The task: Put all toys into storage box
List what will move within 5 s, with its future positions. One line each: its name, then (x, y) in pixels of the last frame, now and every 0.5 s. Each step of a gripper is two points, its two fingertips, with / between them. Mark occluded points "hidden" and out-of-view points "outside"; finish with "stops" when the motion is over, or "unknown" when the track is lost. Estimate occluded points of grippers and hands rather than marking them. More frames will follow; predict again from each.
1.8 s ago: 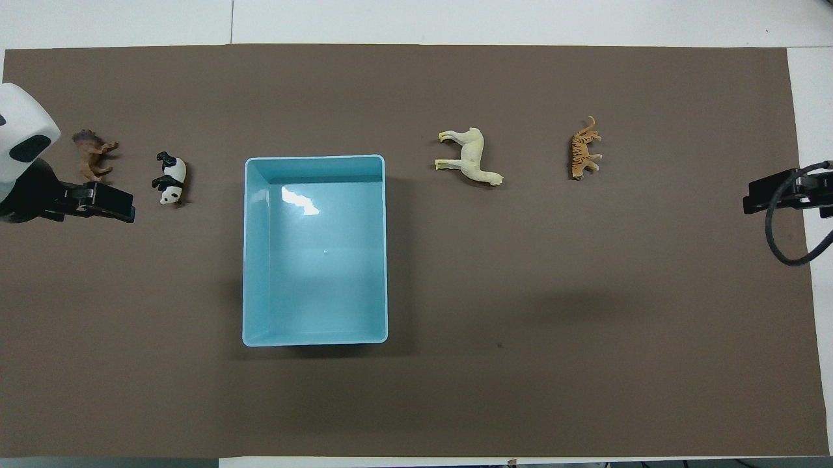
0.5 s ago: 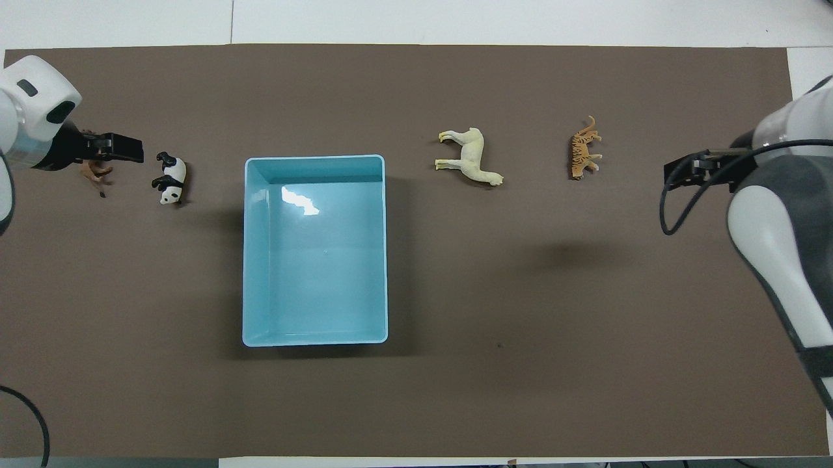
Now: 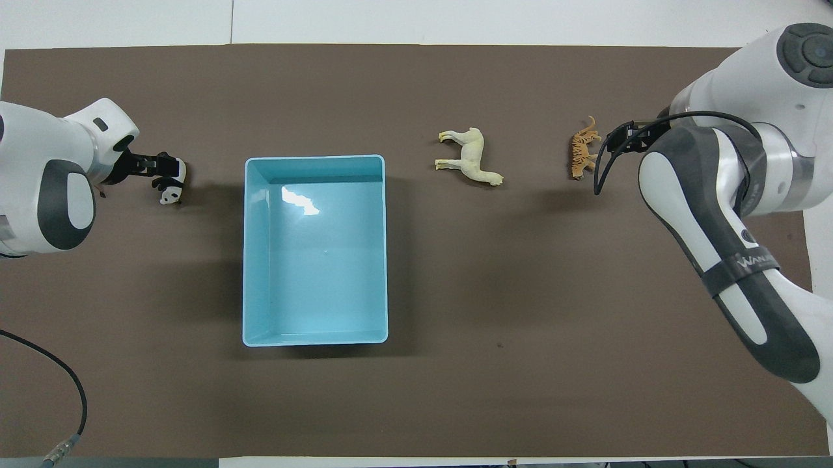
toy panda: (171, 178) (171, 178) (171, 178) (166, 172) (223, 194) (322, 243) (360, 263) hidden hidden hidden (366, 264)
orange toy tiger: (584, 151) (584, 151) hidden hidden hidden hidden hidden (368, 185) (343, 194) (315, 205) (318, 207)
robot's left gripper: (169, 167)/(122, 165) (182, 178)/(137, 175) (179, 184)/(150, 183) (173, 176)/(146, 175) (208, 171)/(176, 175) (320, 234)/(276, 240) (208, 169)/(151, 180) (67, 131)/(11, 138) (80, 122)/(33, 134) (91, 123)/(51, 142) (96, 132)/(61, 149)
robot's right gripper: (667, 151)/(615, 151) (626, 140)/(580, 143) (613, 136)/(568, 140) (607, 132)/(562, 136) (602, 140)/(560, 144) (581, 144)/(567, 144) (581, 138)/(567, 139) (424, 140)/(407, 137) (336, 191)/(314, 187) (377, 193)/(323, 175) (489, 139)/(438, 130)

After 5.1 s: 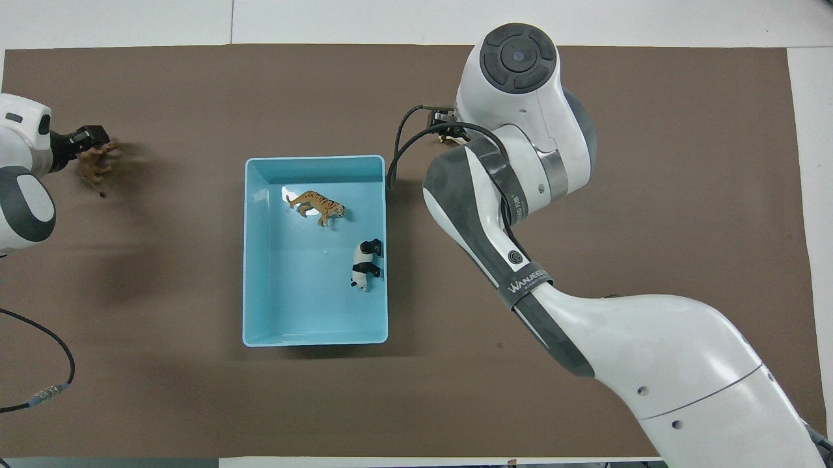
brown toy lion: (94, 157) (92, 157) (90, 136) (161, 142) (279, 217) (294, 266) (292, 272) stops
cream toy llama: (470, 156) (470, 156) (470, 156) (470, 156) hidden hidden (294, 204) (303, 222) (311, 237) stops
robot's left gripper: (97, 133)/(65, 149) (90, 136)/(71, 145) (90, 108)/(70, 119) (193, 124)/(171, 139) (299, 202)/(276, 214) (275, 195)/(222, 219) (148, 212)/(82, 218) (140, 226)/(74, 230) (137, 226)/(70, 228) (137, 222)/(71, 222) (134, 219)/(67, 220)
robot's right gripper: (496, 140)/(446, 132) (503, 143)/(457, 139) (498, 147)/(453, 144) (493, 152)/(458, 151) (494, 151)/(473, 150) (473, 146)/(450, 144) (321, 197)/(296, 194) (339, 207)/(283, 192) (496, 112)/(433, 99) (697, 73)/(636, 73) (770, 143)/(701, 141)

